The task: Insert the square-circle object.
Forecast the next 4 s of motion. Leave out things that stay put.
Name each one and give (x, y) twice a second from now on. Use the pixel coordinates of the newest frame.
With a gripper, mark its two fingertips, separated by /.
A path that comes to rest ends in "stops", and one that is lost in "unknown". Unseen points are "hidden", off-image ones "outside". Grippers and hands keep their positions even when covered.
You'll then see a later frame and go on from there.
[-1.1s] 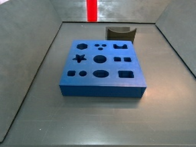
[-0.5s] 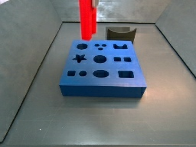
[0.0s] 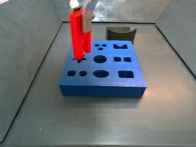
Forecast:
red square-circle peg: (80, 33) (77, 39) (74, 44) (70, 51) (67, 56) (73, 58) (70, 61) (71, 68) (71, 72)
blue shape board: (103, 66) (103, 66) (103, 66) (103, 66) (103, 66) (102, 66) (99, 67) (98, 69) (98, 70)
gripper: (87, 31)/(75, 27) (80, 42)/(73, 36) (77, 45)/(75, 38) (63, 56)/(66, 47) (64, 60)/(68, 50) (72, 59)/(75, 50) (68, 66)/(71, 58) (69, 73)/(72, 64) (66, 79)/(70, 70)

